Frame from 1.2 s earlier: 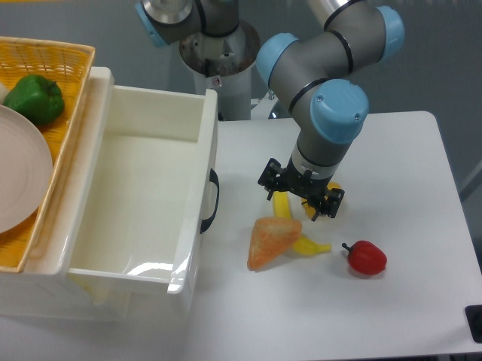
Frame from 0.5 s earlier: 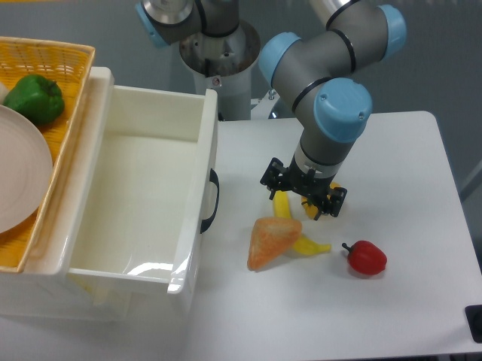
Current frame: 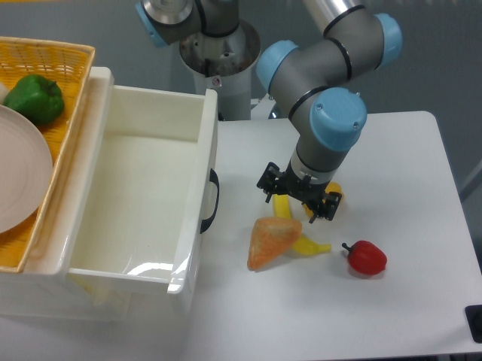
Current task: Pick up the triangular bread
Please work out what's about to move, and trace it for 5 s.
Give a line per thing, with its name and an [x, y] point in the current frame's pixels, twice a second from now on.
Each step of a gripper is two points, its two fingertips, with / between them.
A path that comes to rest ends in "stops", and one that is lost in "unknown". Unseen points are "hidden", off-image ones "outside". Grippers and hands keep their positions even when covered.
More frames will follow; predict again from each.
triangular bread: [271, 240] [271, 240] [271, 240] [271, 240] [271, 240] [270, 241] [270, 243] [266, 250] [269, 247] [266, 229] [258, 211]
gripper: [305, 219]/[265, 201] [300, 226]/[261, 208] [288, 235]/[253, 214] [281, 240]/[248, 218] [284, 247]/[250, 225] [283, 249]/[250, 227] [284, 249]/[252, 228] [274, 245]/[266, 239] [275, 239]/[272, 237] [276, 223]/[273, 220] [265, 204]/[261, 201]

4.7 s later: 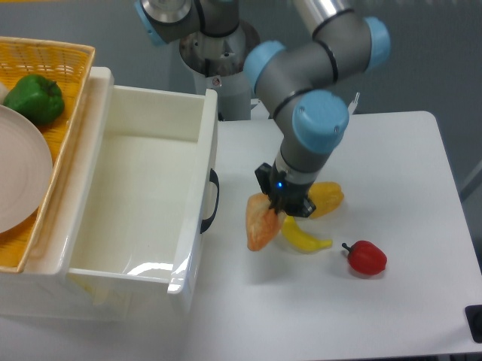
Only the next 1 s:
triangular bread: [263, 220] [255, 204] [259, 196]
gripper: [273, 211]/[269, 208] [263, 196]/[260, 193] [267, 185]/[263, 182]

